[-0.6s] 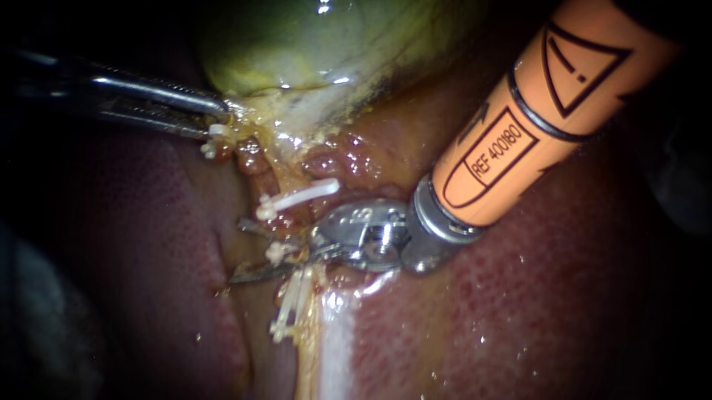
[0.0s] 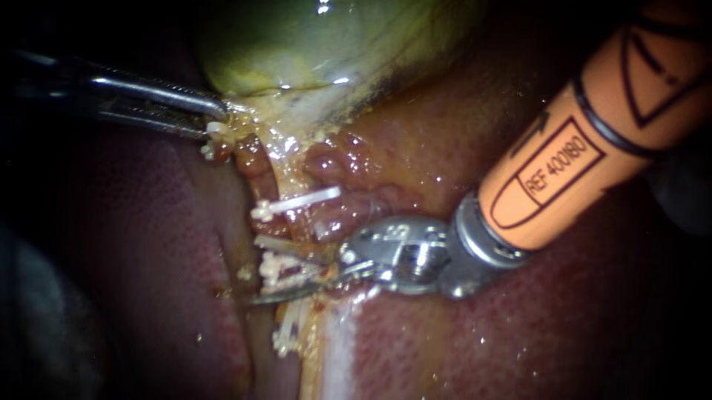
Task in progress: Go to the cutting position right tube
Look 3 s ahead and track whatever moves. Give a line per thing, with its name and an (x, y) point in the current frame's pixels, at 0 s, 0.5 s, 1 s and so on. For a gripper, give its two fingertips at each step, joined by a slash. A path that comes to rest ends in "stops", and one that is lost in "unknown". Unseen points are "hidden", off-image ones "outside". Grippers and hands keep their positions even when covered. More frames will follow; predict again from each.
white surgical clip: (295, 203) (294, 203) (292, 203) (291, 203) (291, 204) (286, 205) (280, 204)
right gripper (scissors): (255, 240)/(247, 301) (274, 231)/(257, 292) (293, 222)/(268, 284) (307, 218)/(275, 276) (291, 229)/(263, 271) (231, 219)/(228, 270) (219, 218)/(216, 272)

